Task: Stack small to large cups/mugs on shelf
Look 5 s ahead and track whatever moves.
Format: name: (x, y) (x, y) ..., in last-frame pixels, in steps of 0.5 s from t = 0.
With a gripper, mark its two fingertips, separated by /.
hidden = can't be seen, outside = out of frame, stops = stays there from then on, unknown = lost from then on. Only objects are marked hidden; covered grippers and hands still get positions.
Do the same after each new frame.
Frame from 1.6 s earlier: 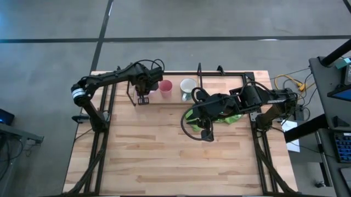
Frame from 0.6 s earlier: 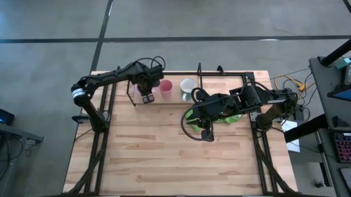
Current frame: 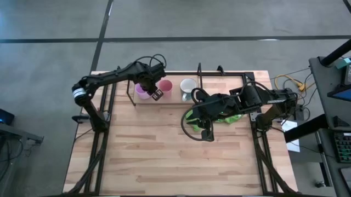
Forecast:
purple mug: (143, 90) (140, 89) (138, 87) (134, 87) (133, 88) (133, 88) (133, 88) (134, 87) (135, 87) (137, 86) (140, 87)
robot's left gripper: (151, 90)/(153, 91) (151, 88)/(152, 90) (150, 88)/(152, 89) (145, 87)/(147, 88) (141, 84)/(143, 85) (137, 84)/(139, 86) (137, 86)/(139, 88) (137, 86)/(139, 87) (138, 88)/(140, 89) (140, 90)/(140, 90) (146, 87)/(146, 88)

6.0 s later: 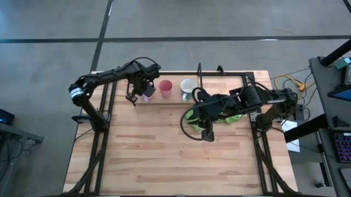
robot's left gripper: (142, 93)/(142, 93) (143, 92)/(143, 92) (143, 89)/(143, 90) (146, 90)/(145, 92) (154, 93)/(154, 95) (155, 95)/(155, 95) (153, 96)/(153, 96) (151, 98)/(151, 98) (146, 99)/(146, 99) stops
robot's right gripper: (188, 123)/(188, 120) (188, 120)/(188, 118) (188, 120)/(188, 118) (188, 119)/(187, 116) (187, 118)/(187, 115) (187, 118)/(187, 115) (187, 118)/(187, 115) (187, 118)/(187, 115) (187, 118)/(187, 115) (187, 118)/(187, 115) (192, 116)/(192, 113)

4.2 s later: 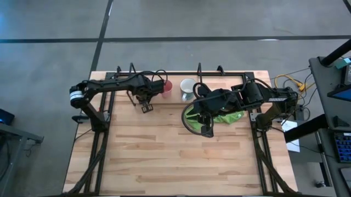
robot's left gripper: (144, 99)/(144, 99) (147, 102)/(147, 102) (140, 95)/(140, 95) (131, 94)/(131, 94) (133, 89)/(133, 89) (132, 98)/(132, 98) (138, 103)/(138, 103) (137, 108)/(137, 108) (136, 110)/(136, 110) (138, 114)/(138, 114) (139, 115)/(139, 115)
robot's right gripper: (187, 118)/(187, 115) (188, 118)/(188, 115) (195, 114)/(194, 111) (215, 107)/(214, 104) (210, 100)/(210, 98) (221, 99)/(221, 97) (221, 106)/(221, 104) (225, 106)/(225, 104) (224, 108)/(224, 106) (222, 108)/(222, 107) (222, 110)/(222, 108)

